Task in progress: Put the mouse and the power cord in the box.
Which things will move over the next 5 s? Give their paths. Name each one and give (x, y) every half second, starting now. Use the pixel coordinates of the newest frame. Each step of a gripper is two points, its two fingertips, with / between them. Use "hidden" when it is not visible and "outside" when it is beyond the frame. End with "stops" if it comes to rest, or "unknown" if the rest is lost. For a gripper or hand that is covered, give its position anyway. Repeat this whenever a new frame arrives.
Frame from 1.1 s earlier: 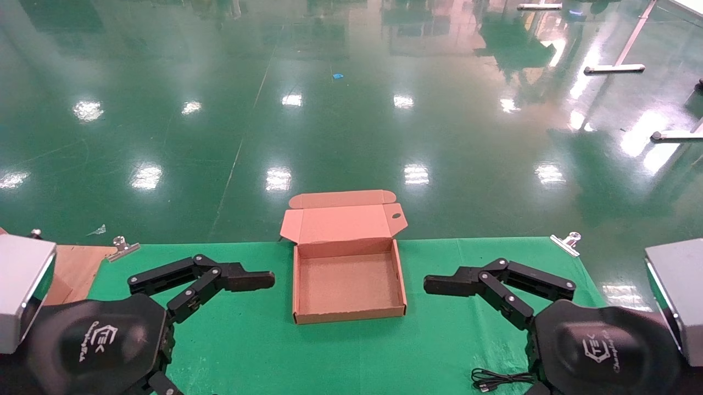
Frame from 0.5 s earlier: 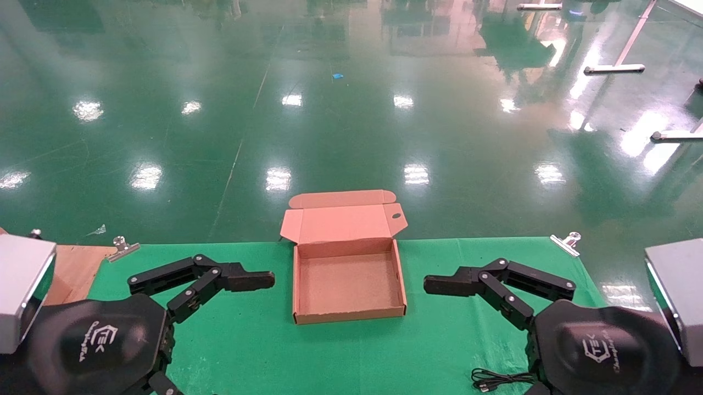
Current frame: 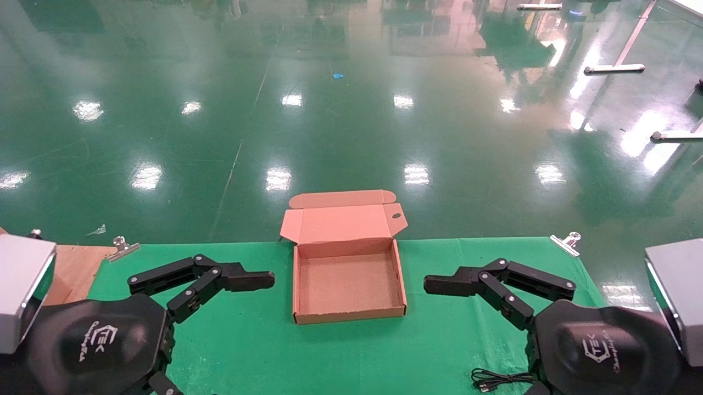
black wired mouse: (588, 387) (588, 387) (588, 387) (588, 387) (588, 387) (588, 387) (588, 387) (586, 390) (557, 367) (493, 313) (392, 223)
black power cord: hidden hidden hidden hidden hidden hidden hidden hidden hidden (206, 320) (267, 217)
robot's left gripper: (271, 384)/(271, 290) (245, 378)/(249, 314) outside/(195, 349) outside/(193, 378) outside/(192, 387) outside/(188, 385) outside/(186, 389) outside outside (194, 325)/(195, 322) (254, 227)/(255, 225)
robot's right gripper: outside/(436, 322) outside/(477, 349) outside/(506, 357) outside/(501, 365) outside/(497, 367) outside/(495, 366) outside/(497, 373) outside/(501, 385) (502, 384)/(500, 378) (461, 299)/(460, 295) (393, 213)/(392, 209)

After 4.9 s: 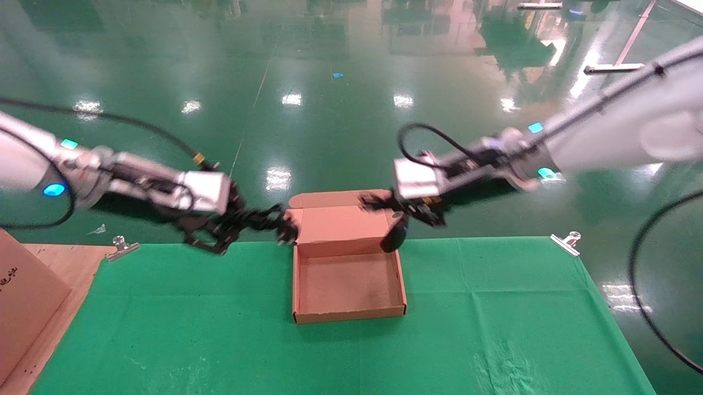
black wired mouse: (392, 230) (392, 194) (418, 224) (400, 248) (410, 244) (380, 259) (351, 275) (322, 291) (335, 294) (339, 293) (343, 292)
black power cord: (260, 222) (294, 199) (327, 210) (341, 262) (343, 258) (331, 258) (319, 259) (306, 259) stops
robot's left gripper: (243, 240)/(243, 238) (286, 209)/(286, 207) (318, 214)/(318, 212) (330, 249)/(331, 247) (331, 254)/(333, 248) (326, 260)/(329, 240) (274, 252)/(276, 220) (240, 249)/(238, 213) (237, 249)/(234, 213) (245, 248)/(240, 212) (275, 242)/(260, 203)
robot's right gripper: (404, 228)/(403, 224) (381, 182)/(380, 178) (394, 199)/(394, 196) (399, 226)/(398, 222) (391, 227)/(391, 223) (367, 224)/(366, 220) (327, 236)/(326, 232) (315, 267)/(315, 264) (341, 279)/(341, 275) (337, 294)/(336, 281) (327, 327)/(332, 292)

